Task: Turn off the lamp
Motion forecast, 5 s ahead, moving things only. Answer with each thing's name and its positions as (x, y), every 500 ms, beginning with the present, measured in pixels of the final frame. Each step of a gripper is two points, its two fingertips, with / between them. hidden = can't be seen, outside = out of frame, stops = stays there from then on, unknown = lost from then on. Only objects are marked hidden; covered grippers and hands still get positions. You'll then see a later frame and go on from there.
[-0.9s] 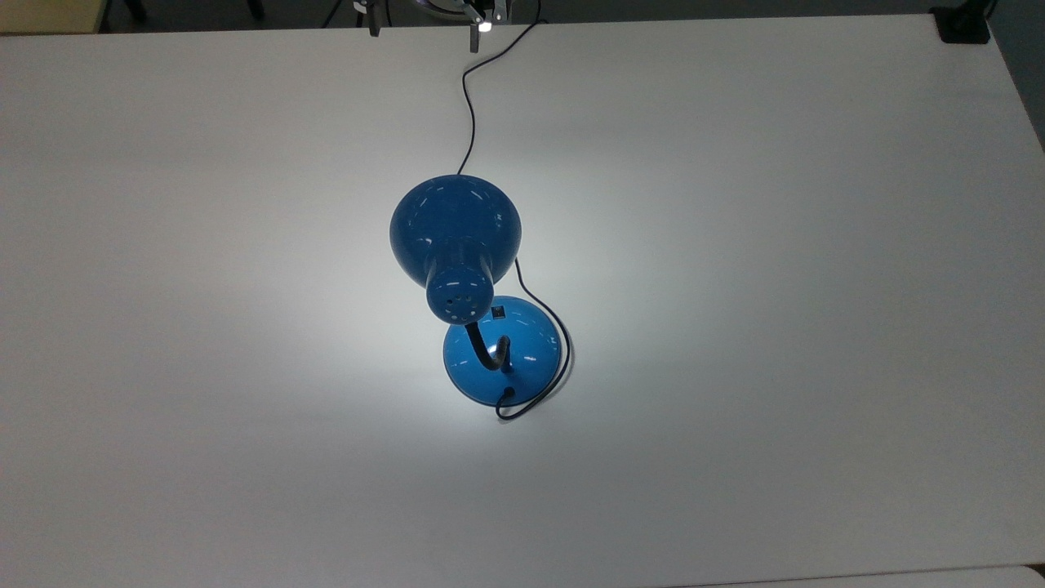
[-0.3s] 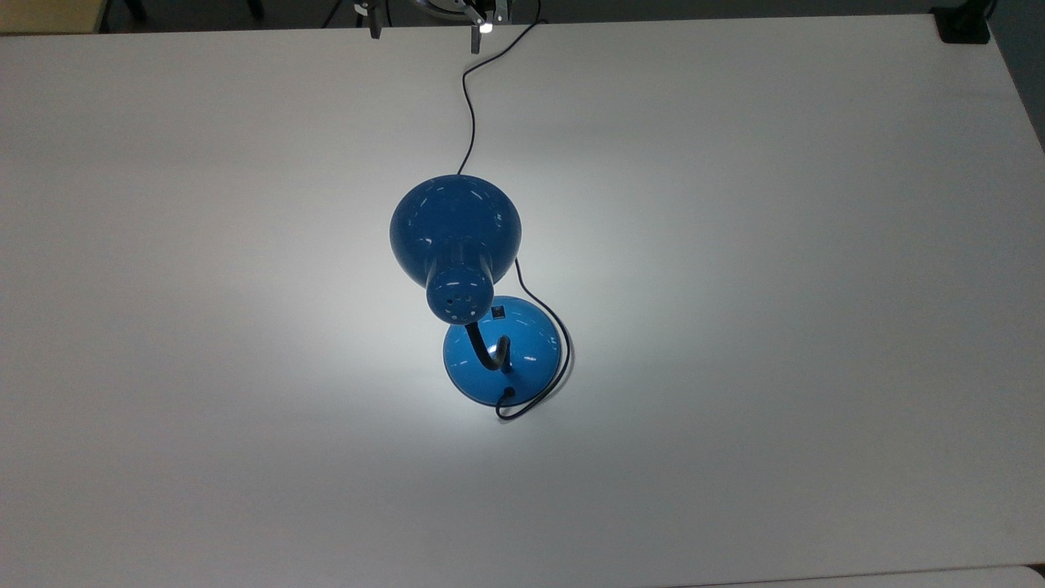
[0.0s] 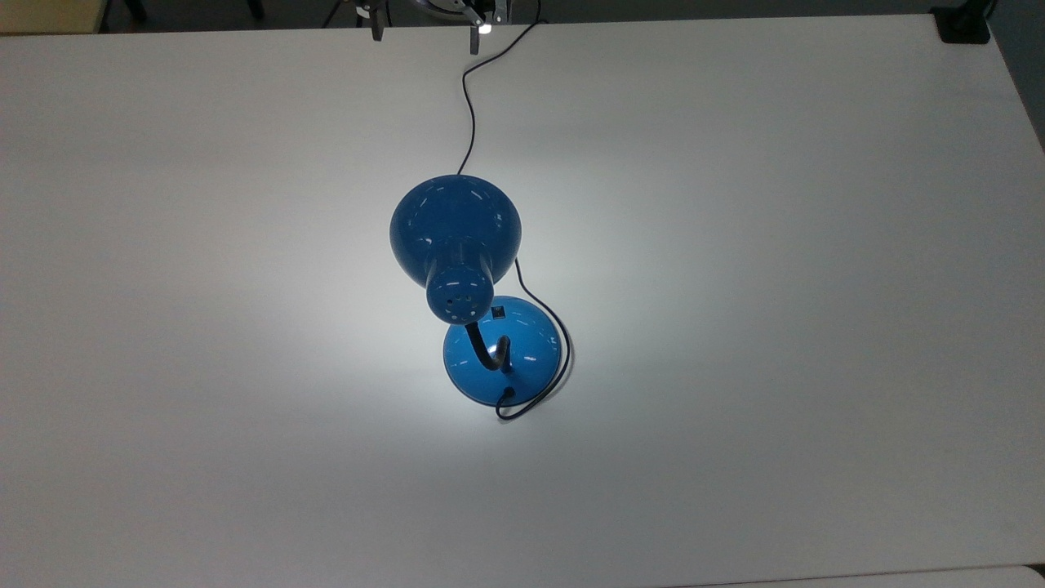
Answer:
black robot gripper: (377, 38)/(473, 52) (419, 55)/(442, 58) (435, 90)/(443, 90) (448, 168)/(456, 168) (469, 241)/(477, 241) (486, 282)/(493, 282) (493, 302)/(500, 302) (495, 309)/(501, 309) (495, 312)/(501, 312) (495, 314)/(501, 314) (489, 304)/(496, 304)

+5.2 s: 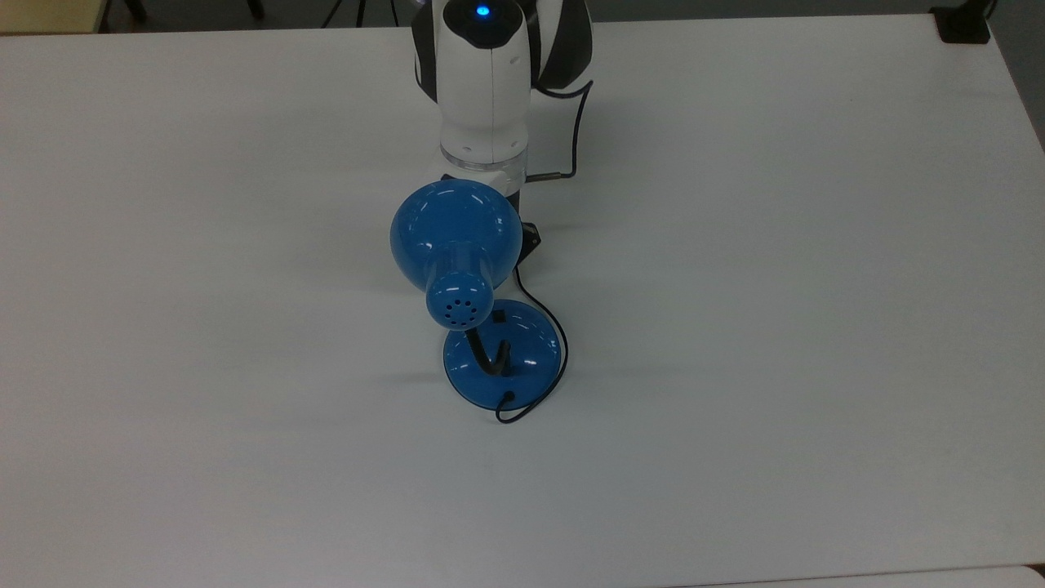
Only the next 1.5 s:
black robot gripper: (485, 296)/(491, 296) (457, 196)/(467, 196) (433, 117)/(467, 117) (397, 71)/(487, 73)

